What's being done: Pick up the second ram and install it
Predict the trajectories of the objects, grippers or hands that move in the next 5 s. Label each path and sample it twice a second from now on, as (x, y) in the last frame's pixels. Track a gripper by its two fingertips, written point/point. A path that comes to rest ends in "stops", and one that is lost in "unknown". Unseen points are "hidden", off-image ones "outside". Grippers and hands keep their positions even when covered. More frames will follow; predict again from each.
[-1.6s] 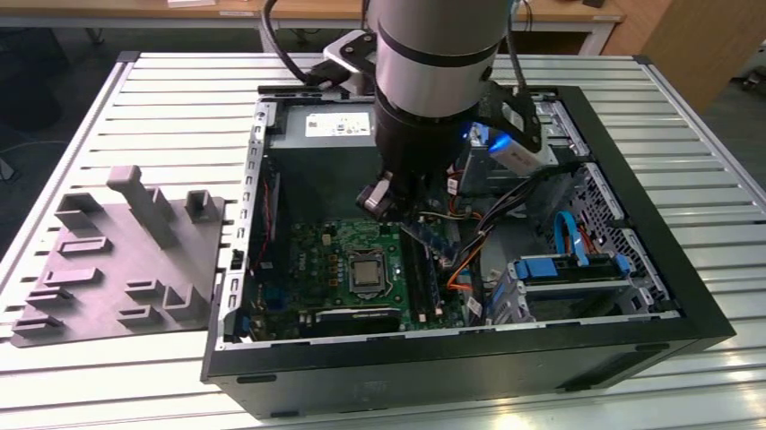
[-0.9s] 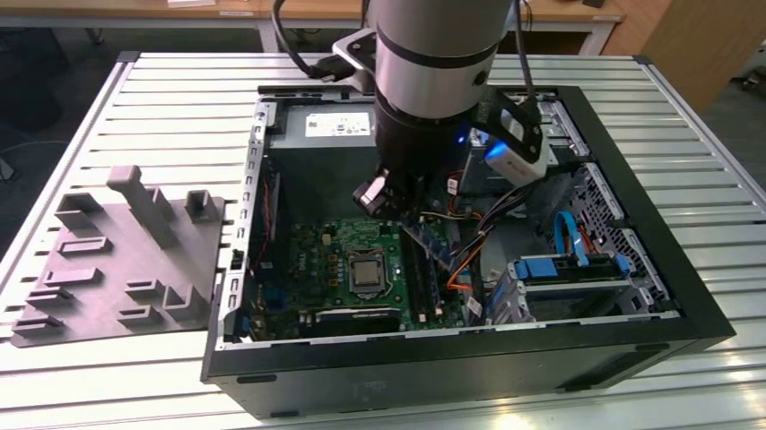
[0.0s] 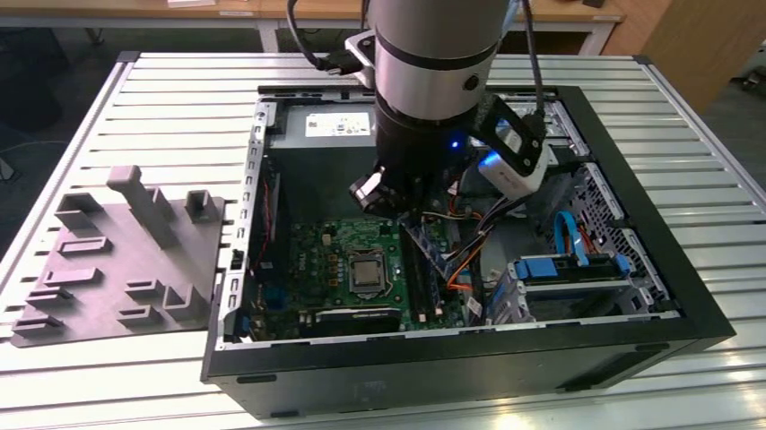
blue RAM stick: (421, 236) (421, 238) (421, 239) (421, 240) (421, 241) (420, 242) (420, 242) (420, 242) (420, 244) (421, 248) (421, 253)
gripper: (413, 227)/(412, 228) (415, 228)/(414, 228) (416, 229)/(414, 229) (417, 230)/(415, 230) (417, 230)/(416, 231) (418, 231)/(417, 231) (418, 231)/(417, 231) (419, 232)/(417, 232) (419, 236)/(418, 236) (419, 240)/(417, 240) (420, 244)/(419, 244)

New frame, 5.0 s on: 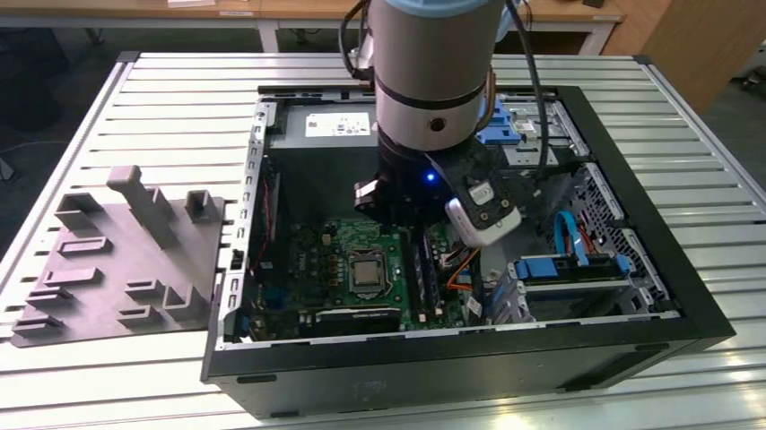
blue RAM stick: (421, 253) (423, 257) (424, 260) (426, 264) (427, 267) stops

